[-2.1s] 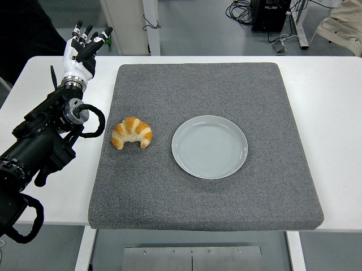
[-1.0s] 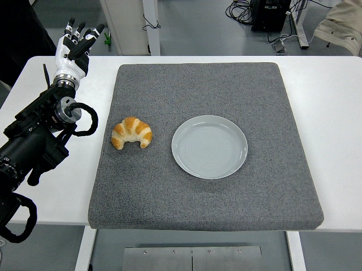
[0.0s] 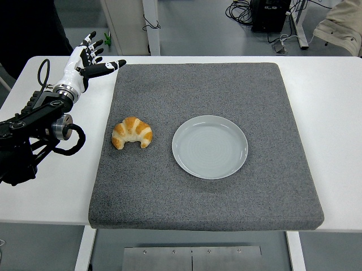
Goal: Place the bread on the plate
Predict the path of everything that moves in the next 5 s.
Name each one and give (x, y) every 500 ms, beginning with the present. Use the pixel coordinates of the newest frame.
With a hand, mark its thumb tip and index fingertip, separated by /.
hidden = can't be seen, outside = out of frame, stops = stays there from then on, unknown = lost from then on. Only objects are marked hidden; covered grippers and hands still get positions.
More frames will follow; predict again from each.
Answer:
golden croissant: (132, 132) (132, 132) (132, 132) (132, 132) (132, 132) (132, 132) (133, 132) (132, 132) (129, 125) (126, 97) (130, 64)
black and white robot hand: (124, 62)/(94, 33) (139, 90)/(124, 47) (138, 114)/(138, 62) (132, 134)/(141, 84) (132, 145)/(145, 98) (141, 145)/(153, 102) (142, 144)/(155, 109) (141, 142)/(152, 116) (138, 133)/(149, 117) (135, 104)/(145, 86) (140, 72)/(151, 53)

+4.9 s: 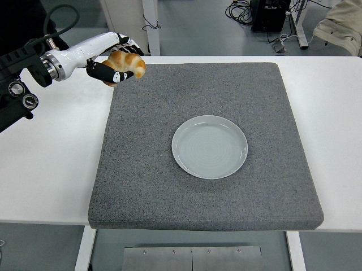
golden croissant: (123, 66) (157, 58) (192, 54) (224, 71) (231, 98) (221, 117) (211, 132) (205, 140) (203, 142) stops
black and white robot hand: (133, 73)/(143, 55) (167, 66)/(180, 46) (201, 63)/(217, 43) (232, 83)/(252, 64) (238, 110)/(257, 94) (228, 127)/(246, 113) (217, 140)/(234, 127) (211, 148)/(226, 135) (210, 150)/(225, 137) (210, 151)/(227, 134) (210, 154)/(233, 126)

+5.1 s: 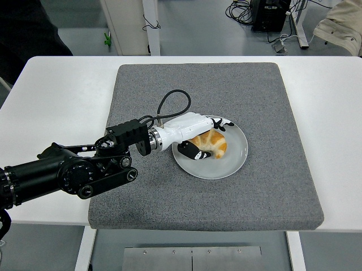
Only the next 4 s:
black and white robot hand: (210, 155)/(234, 125) (210, 161)/(232, 111) (217, 137)/(230, 84) (202, 101)/(197, 51) (173, 62)/(151, 22) (141, 46)/(112, 22) (119, 35)/(87, 22) (111, 34)/(80, 25) (115, 32)/(84, 24)

